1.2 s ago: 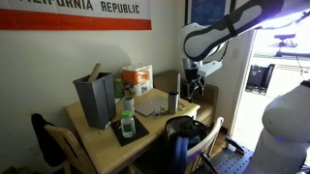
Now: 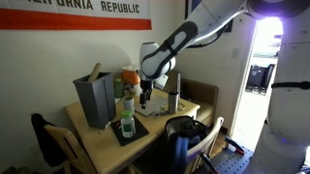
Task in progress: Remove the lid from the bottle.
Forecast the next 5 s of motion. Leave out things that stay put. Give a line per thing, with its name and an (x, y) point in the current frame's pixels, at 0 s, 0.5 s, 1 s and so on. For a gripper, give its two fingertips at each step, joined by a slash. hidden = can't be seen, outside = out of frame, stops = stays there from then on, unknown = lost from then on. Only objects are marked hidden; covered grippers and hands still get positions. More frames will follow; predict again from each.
gripper: (147, 100)/(143, 108) (127, 109)/(124, 117) (124, 109)/(121, 117) (125, 109)/(122, 118) (127, 108)/(124, 116) (127, 108)/(125, 116) (128, 108)/(125, 116) (128, 111)/(126, 117) (128, 112)/(126, 117) (127, 107)/(125, 112) (130, 109)/(128, 114)

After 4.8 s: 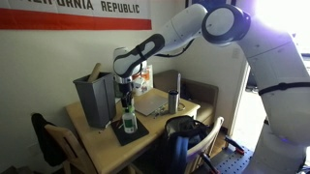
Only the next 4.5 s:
green bottle lid: (129, 110) (127, 111) (127, 109) (124, 107) (130, 101) (146, 107) (151, 117) (153, 123) stops
gripper: (129, 107)/(127, 112) (128, 108)/(125, 113) (129, 107)/(126, 111) (126, 105)/(122, 109) (132, 99)/(128, 104) (148, 105)/(144, 110) (154, 116)/(149, 121) (156, 121)/(151, 126) (153, 117)/(147, 124) (146, 101)/(139, 108)

